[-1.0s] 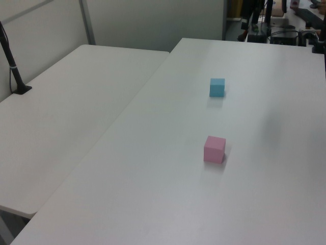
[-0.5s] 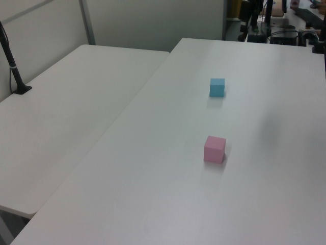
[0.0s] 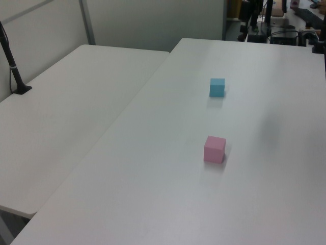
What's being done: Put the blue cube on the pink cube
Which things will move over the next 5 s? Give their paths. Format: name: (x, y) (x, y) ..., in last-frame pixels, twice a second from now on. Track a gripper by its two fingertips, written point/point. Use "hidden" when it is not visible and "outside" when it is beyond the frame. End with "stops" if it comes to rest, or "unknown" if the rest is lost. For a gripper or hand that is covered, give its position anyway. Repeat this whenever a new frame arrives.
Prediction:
blue cube: (217, 87) (217, 87) (217, 87) (217, 87) (217, 87) (217, 87) (215, 88) (221, 77) (227, 81) (224, 108) (217, 125)
gripper: (253, 26)/(243, 33) (252, 29)/(244, 36) (245, 36)/(241, 44) (231, 55)/(226, 65) (225, 69)/(220, 80) (221, 77)/(216, 88) (218, 84)/(215, 90) (225, 70)/(222, 75) (231, 76)/(227, 82) (226, 103)/(221, 110) (219, 120)/(213, 128)

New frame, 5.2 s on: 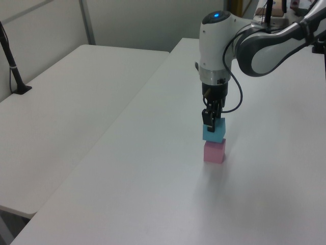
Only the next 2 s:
gripper: (217, 123)/(211, 132) (217, 127)/(211, 137) (219, 122)/(209, 138) (224, 79)/(210, 92) (247, 36)/(232, 47)

